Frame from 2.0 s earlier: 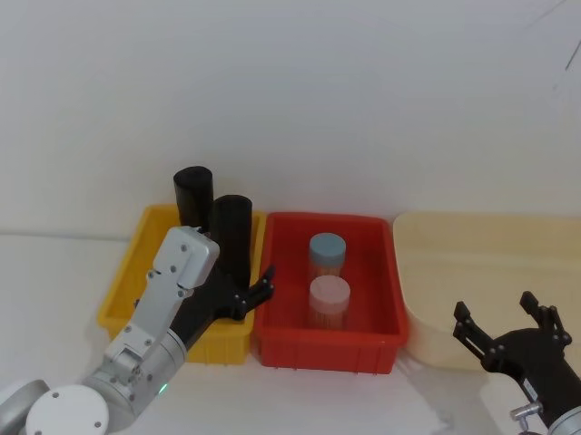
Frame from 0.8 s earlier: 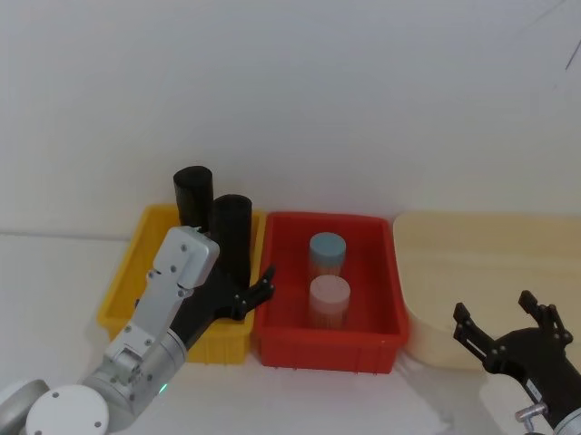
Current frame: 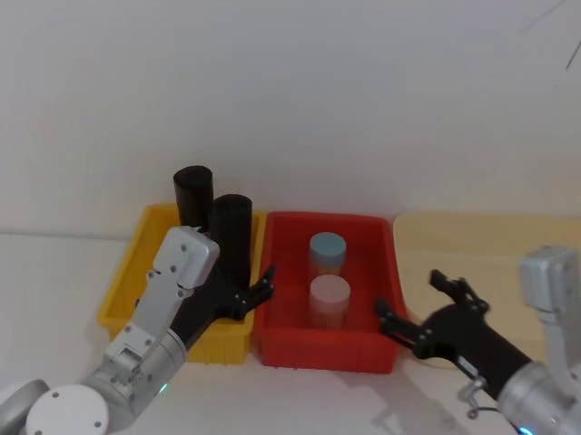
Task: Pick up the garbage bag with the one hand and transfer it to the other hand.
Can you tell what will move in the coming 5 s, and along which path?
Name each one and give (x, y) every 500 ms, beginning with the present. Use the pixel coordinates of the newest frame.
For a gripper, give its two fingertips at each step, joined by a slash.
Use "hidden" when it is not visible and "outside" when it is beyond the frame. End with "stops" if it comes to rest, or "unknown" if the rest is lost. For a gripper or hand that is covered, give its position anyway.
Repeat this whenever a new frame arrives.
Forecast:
pink-lidded toothpick jar: (329, 304) (329, 304) (329, 304) (328, 305) (327, 305) (334, 296) (368, 249) (425, 217) (472, 261) (500, 297) (502, 296)
robot's right gripper: (374, 302)/(428, 275) (328, 291)/(377, 261) (308, 296)/(354, 262) (301, 303)/(344, 267) (303, 301)/(336, 272) (306, 298)/(333, 273) (337, 245)/(368, 222) (411, 188)/(447, 168) (450, 220)/(487, 201) (449, 249)/(501, 221) (451, 256)/(502, 229)

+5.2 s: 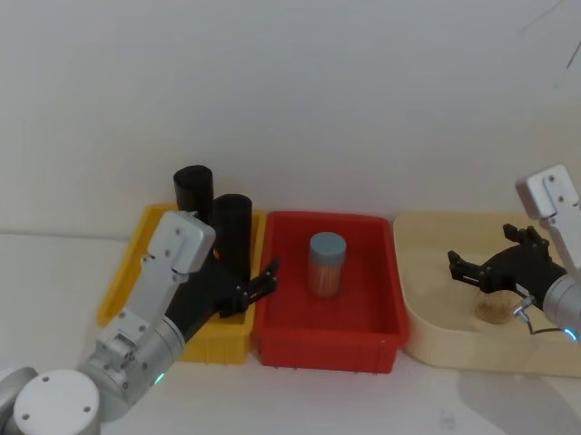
black garbage bag roll: (232, 256) (232, 256) (232, 256) (233, 256) (237, 256) (241, 247) (241, 222) (241, 196) (270, 187) (330, 184) (365, 181)
robot's left gripper: (224, 224)/(278, 257) (207, 209)/(263, 237) (202, 197)/(257, 220) (217, 199)/(268, 219) (242, 211)/(279, 226) (252, 215)/(276, 225) (253, 185)/(273, 193) (245, 141)/(263, 149) (282, 135)/(300, 143) (346, 133)/(362, 140) (395, 126)/(410, 131)

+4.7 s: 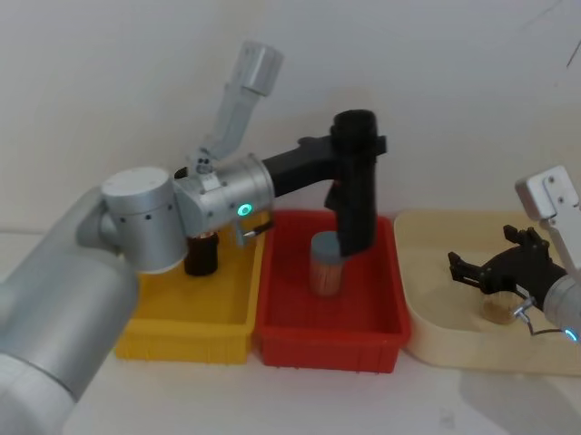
pink-lidded toothpick jar: (497, 295) (497, 295) (497, 295) (497, 295) (497, 295) (497, 295) (497, 295) (497, 295) (497, 295) (497, 295) (543, 305)
black garbage bag roll: (355, 182) (372, 180) (389, 177) (397, 177) (392, 178) (390, 177) (390, 174) (391, 174) (409, 181) (456, 193) (451, 249)
robot's left gripper: (370, 130)/(385, 136) (405, 124)/(419, 130) (414, 123)/(429, 128) (417, 122)/(431, 128) (417, 122)/(432, 128) (418, 122)/(433, 127) (418, 122)/(432, 127) (418, 122)/(434, 128) (410, 118)/(444, 131) stops
robot's right gripper: (451, 258)/(503, 231) (435, 248)/(485, 218) (408, 216)/(458, 185) (381, 226)/(427, 193) (354, 232)/(397, 200) (342, 219)/(386, 190) (347, 207)/(380, 187) (350, 203)/(375, 188) (373, 212)/(398, 198) (429, 221)/(455, 209) (455, 230)/(499, 211)

